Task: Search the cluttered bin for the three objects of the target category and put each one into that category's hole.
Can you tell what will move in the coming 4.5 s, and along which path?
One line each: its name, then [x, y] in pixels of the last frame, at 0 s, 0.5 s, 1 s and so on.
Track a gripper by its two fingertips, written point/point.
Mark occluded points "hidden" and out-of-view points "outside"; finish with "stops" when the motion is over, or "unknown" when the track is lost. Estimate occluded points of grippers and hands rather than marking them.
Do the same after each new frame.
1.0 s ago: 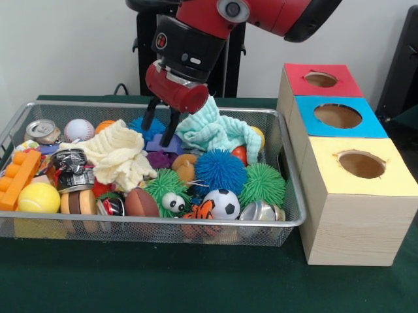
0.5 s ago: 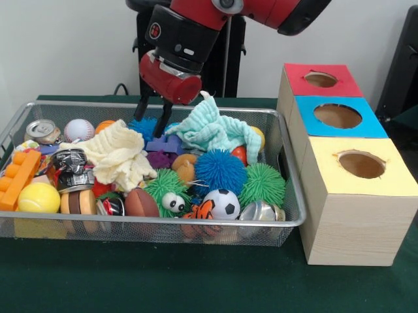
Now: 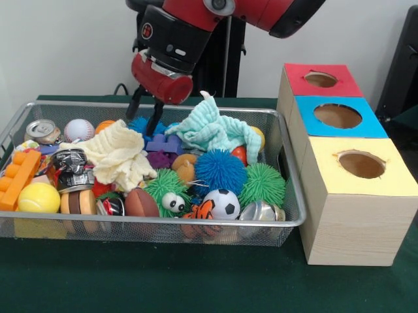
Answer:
gripper: [133, 120]/[148, 133] [114, 109]/[127, 121] [121, 112]/[131, 124] [138, 110]/[147, 120] [163, 106]/[175, 115] [172, 104]/[185, 113] [161, 101]/[173, 110] [145, 105]/[157, 114] [113, 110]/[122, 118] [74, 111]/[79, 118]

